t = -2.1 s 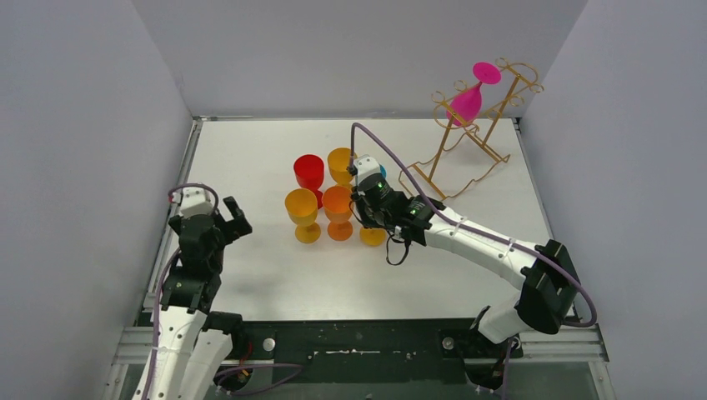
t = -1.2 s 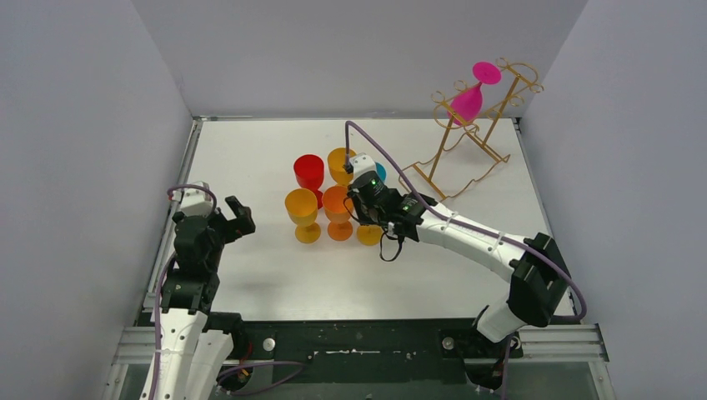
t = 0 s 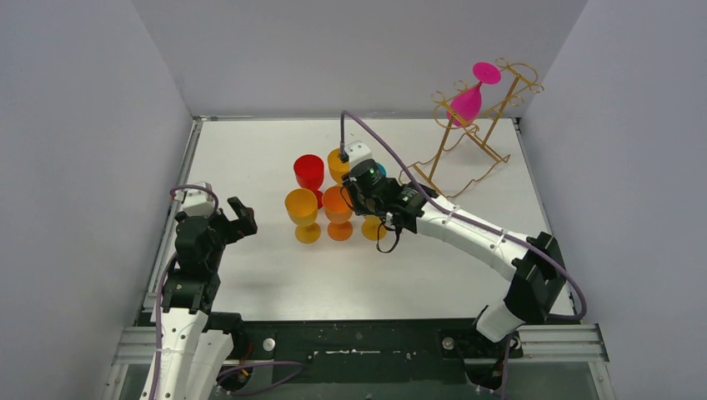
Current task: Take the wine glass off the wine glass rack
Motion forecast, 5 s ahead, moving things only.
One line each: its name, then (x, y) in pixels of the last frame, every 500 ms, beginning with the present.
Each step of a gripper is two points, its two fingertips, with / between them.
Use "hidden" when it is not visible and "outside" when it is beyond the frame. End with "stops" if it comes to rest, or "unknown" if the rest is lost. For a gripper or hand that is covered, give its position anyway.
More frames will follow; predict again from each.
robot's right gripper: (354, 199)/(358, 198) (353, 156)/(365, 151) (453, 57)/(474, 62) (488, 70)/(504, 81) (487, 70)/(500, 82) (493, 67)/(500, 77) (488, 69)/(495, 77) (490, 70)/(496, 78) (491, 77)/(492, 79) (495, 75)/(495, 75) (495, 72)/(495, 72)

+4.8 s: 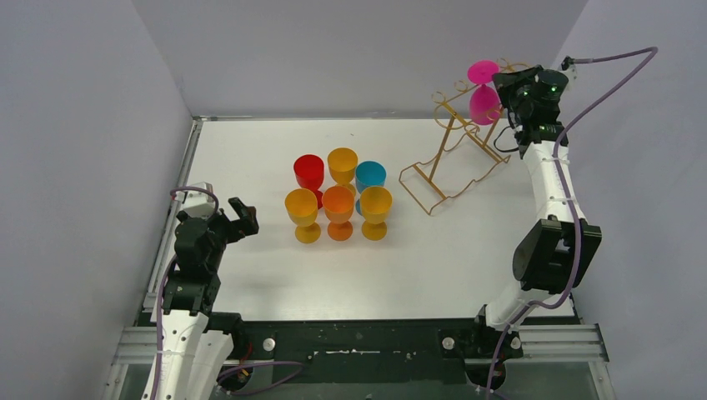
pink wine glass: (484, 94) (479, 81) (470, 79) (461, 77) (444, 74) (406, 77) (367, 107) (354, 160) (345, 190) (340, 204) (338, 209)
robot's left gripper: (221, 215)/(253, 208) (221, 215)/(253, 208) (221, 215)/(253, 208) (221, 215)/(253, 208) (221, 215)/(253, 208) (223, 215)/(254, 208) (237, 213)/(267, 211) (281, 193)/(294, 210) (321, 220)/(323, 238) (334, 223)/(336, 233) (334, 234)/(334, 234)
robot's right gripper: (494, 75)/(494, 75) (496, 64)/(496, 64) (489, 63)/(489, 63) (478, 56)/(478, 56) (459, 52)/(459, 52) (420, 60)/(420, 60) (374, 102)/(374, 102) (368, 155)/(368, 155) (354, 193)/(354, 193) (348, 207)/(348, 207) (345, 219)/(345, 218)

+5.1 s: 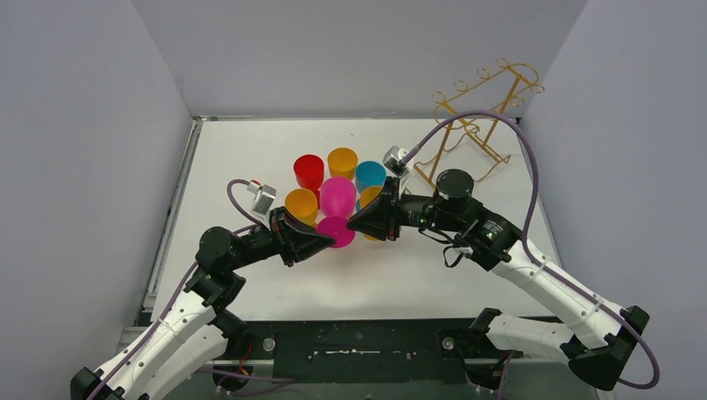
pink wine glass: (337, 210) (338, 218) (330, 226) (330, 233) (332, 241) (335, 252) (339, 258) (343, 261) (346, 263) (349, 262) (352, 258)
robot's left gripper: (335, 238)/(335, 238) (335, 249)/(335, 249) (335, 255)/(335, 257) (333, 262)/(333, 262) (327, 283)/(327, 283) (324, 298)/(324, 298) (321, 307)/(321, 307) (322, 312)/(322, 312) (324, 313)/(324, 313) (334, 298)/(329, 312) (335, 279)/(332, 311)
robot's right gripper: (346, 224)/(347, 223) (341, 237)/(341, 237) (333, 246)/(333, 246) (334, 255)/(337, 244) (355, 206)/(367, 186) (352, 228)/(353, 216) (352, 248)/(347, 237) (357, 248)/(354, 244) (358, 249)/(357, 248) stops

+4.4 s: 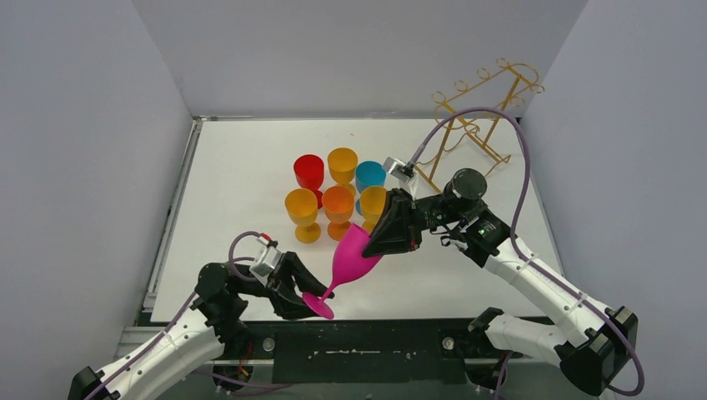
pink wine glass: (349, 263) (352, 258) (357, 254) (358, 264) (353, 267) (344, 250) stops
robot's left gripper: (334, 299)/(329, 312) (335, 281)/(331, 311) (328, 267)/(332, 301) (297, 237)/(320, 256) (228, 227)/(262, 223) (227, 228)/(261, 222) (228, 227)/(261, 222) (230, 228)/(263, 223) stops
robot's right gripper: (361, 252)/(361, 252) (360, 252)/(360, 251) (364, 249)/(364, 249) (353, 269)/(353, 269) (340, 276)/(340, 276) (334, 254)/(334, 254) (334, 255)/(335, 254) (333, 252)/(334, 251) (326, 248)/(331, 243) (336, 213)/(361, 198) (402, 201)/(432, 198)

